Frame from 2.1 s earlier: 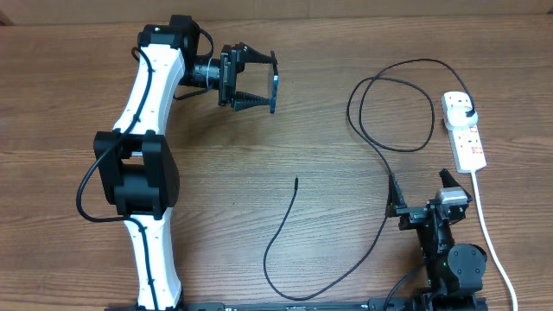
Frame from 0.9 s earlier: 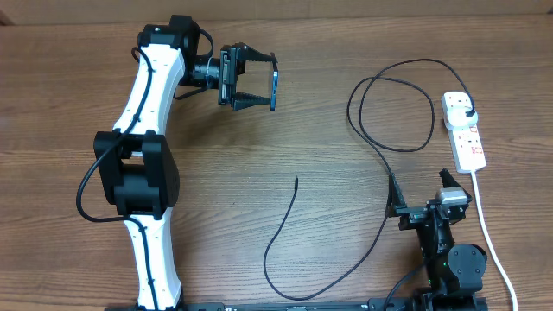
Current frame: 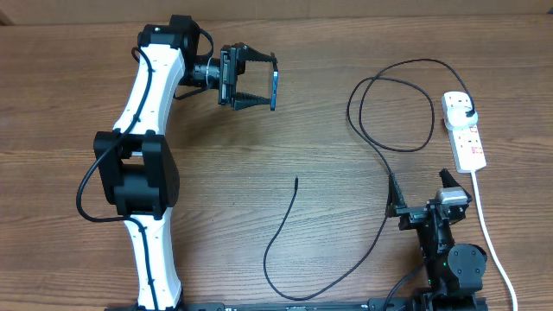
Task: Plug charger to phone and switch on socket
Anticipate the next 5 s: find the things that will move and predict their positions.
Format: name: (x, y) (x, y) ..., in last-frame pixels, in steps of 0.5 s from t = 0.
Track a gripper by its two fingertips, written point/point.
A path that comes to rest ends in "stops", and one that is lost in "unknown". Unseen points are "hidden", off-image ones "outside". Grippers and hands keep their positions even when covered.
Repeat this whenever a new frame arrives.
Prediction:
Galaxy smartphone: (274, 82) (272, 88) (272, 90) (271, 91) (271, 91) (271, 92) (274, 97) (279, 104) (289, 110) (306, 116) (320, 121)
robot's left gripper: (272, 95)/(275, 60) (269, 101)/(275, 67) (268, 102)/(274, 70) (268, 102)/(274, 70) (268, 102)/(274, 70) (267, 103)/(274, 71) (266, 109)/(276, 79) (266, 118)/(278, 89) (286, 124)/(299, 95) (303, 128)/(317, 99) (317, 133)/(332, 105)
robot's right gripper: (394, 176)/(442, 171) (394, 176)/(442, 171) (395, 175)/(443, 170) (391, 174)/(440, 163) (402, 171)/(450, 161) (406, 128)/(455, 125) (352, 113)/(383, 122) (338, 108)/(361, 118) (331, 108)/(355, 126) (313, 118)/(347, 134) (319, 115)/(351, 131)

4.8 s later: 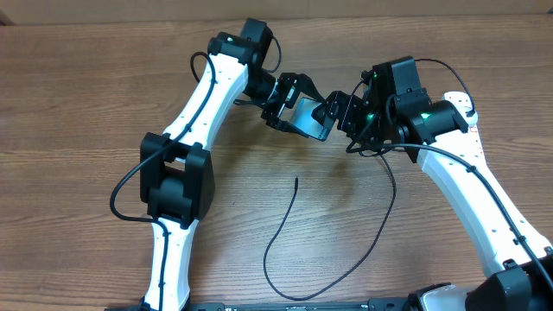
Galaxy smartphone: (312, 118) (332, 126) (334, 125) (335, 124) (335, 124) (334, 124) (340, 117) (345, 111) (340, 99) (328, 83) (315, 74)
robot's left gripper: (309, 131)/(323, 102) (329, 137)/(344, 109) (331, 137)/(345, 108) (334, 136)/(348, 106) (334, 136)/(348, 106) (334, 136)/(348, 106) (330, 139)/(348, 101) (306, 124)/(326, 84) (287, 112)/(305, 73) (293, 91)/(307, 49) (310, 92)/(321, 49)
robot's right gripper: (317, 115)/(349, 132) (324, 115)/(352, 130) (335, 119)/(345, 125) (336, 120)/(344, 124) (340, 122)/(343, 124) (342, 124)/(342, 124) (343, 125)/(343, 125) (359, 115)/(359, 115) (349, 103)/(349, 103) (340, 86)/(340, 86) (328, 79)/(328, 79)

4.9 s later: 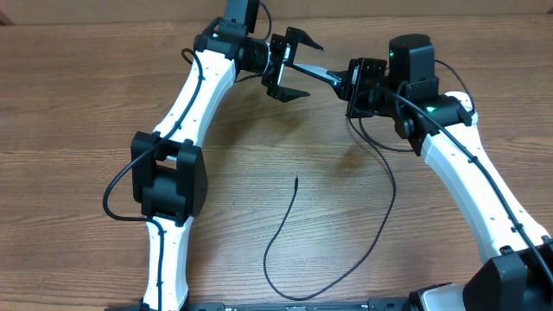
Galaxy smartphone: (315, 73) (314, 76) (313, 78) (314, 77) (314, 77) (315, 77) (316, 77) (318, 77) (302, 79) (277, 85) (247, 98)
robot's left gripper: (309, 91)/(321, 48) (312, 93)/(323, 50) (314, 87)/(321, 56) (316, 79)/(320, 64) (319, 78)/(321, 68) (321, 73)/(321, 72) (321, 74)/(321, 73) (320, 74)/(320, 73) (291, 63)/(291, 62) (277, 69)/(278, 68) (251, 77)/(251, 77)
robot's right gripper: (329, 78)/(329, 78) (323, 81)/(323, 81) (324, 82)/(324, 82) (323, 82)/(323, 83) (325, 82)/(325, 82) (326, 81)/(326, 81) (326, 79)/(325, 82) (326, 62)/(319, 100) (345, 59)/(346, 104) (365, 77)/(378, 115) (371, 82)/(399, 112)

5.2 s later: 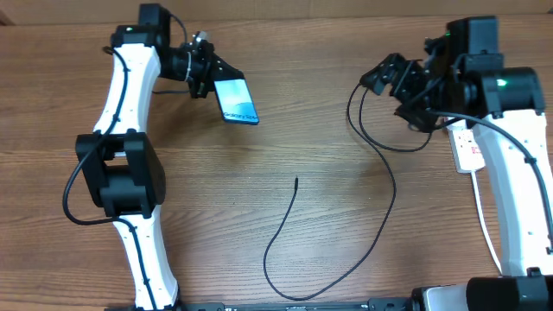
Galaxy smartphone: (235, 98) (230, 101) (229, 103) (229, 102) (229, 102) (229, 102) (229, 102) (229, 102) (229, 102) (230, 94) (233, 75)
black charger cable: (380, 155) (380, 155) (380, 155) (380, 155) (380, 155) (380, 155) (380, 155) (380, 155) (379, 154) (374, 147) (369, 139)
robot's left gripper: (241, 77)/(241, 76) (239, 77)/(239, 77) (239, 79)/(239, 78) (239, 79)/(239, 78) (239, 78)/(239, 77) (239, 77)/(239, 77) (239, 77)/(239, 77) (239, 77)/(240, 77) (239, 77)/(240, 77) (241, 73)/(241, 72) (243, 47)/(244, 47)
robot's right gripper: (362, 86)/(395, 112) (312, 128)/(355, 140) (292, 152)/(332, 162) (282, 179)/(319, 186) (290, 180)/(324, 189) (293, 186)/(326, 193) (302, 187)/(317, 190) (305, 189)/(309, 190) (308, 190)/(308, 190) (308, 146)/(308, 146) (280, 120)/(280, 120)

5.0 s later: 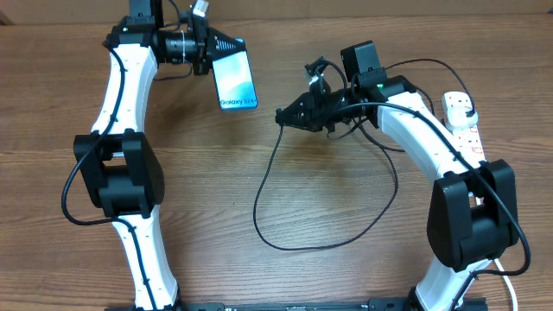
Galaxy smartphone: (233, 75) (241, 51) (254, 33) (257, 24) (256, 20) stops
black charger cable: (369, 139) (368, 138) (365, 135) (363, 130) stops
robot's left gripper: (243, 47)/(244, 47) (248, 19)/(248, 19) outside outside outside stops
robot's right gripper: (280, 120)/(280, 120) (274, 116)/(274, 116) (269, 101)/(269, 101) (266, 79)/(266, 79) (267, 75)/(267, 75) (273, 67)/(273, 67) stops

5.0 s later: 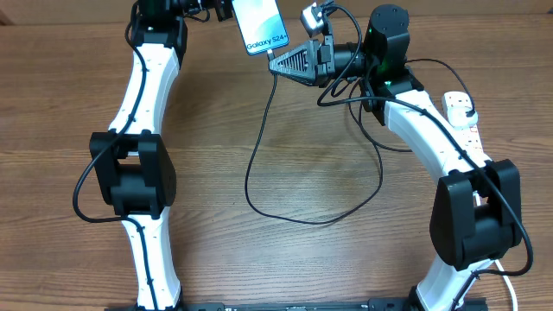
Galaxy smartphone: (258, 17) (259, 18) (259, 19) (259, 21) (261, 26) (264, 31) (264, 34) (266, 42) (274, 70) (287, 112) (292, 139)
black charger cable: (362, 128) (362, 128) (362, 128) (362, 128) (362, 128) (361, 129) (361, 130) (362, 131) (364, 134) (367, 141) (369, 146)
robot's left gripper: outside outside outside outside outside outside outside outside (278, 40)/(278, 39) (294, 94)/(295, 93) (295, 118)/(296, 118)
robot's right gripper: (273, 66)/(273, 66) (272, 66)/(272, 66) (272, 65)/(272, 65) (271, 67)/(271, 67) (271, 66)/(271, 67) (272, 51)/(273, 66) (317, 32)/(316, 55) (346, 86)/(361, 118) (382, 81)/(410, 109) (391, 83)/(422, 111) (391, 83)/(422, 112)

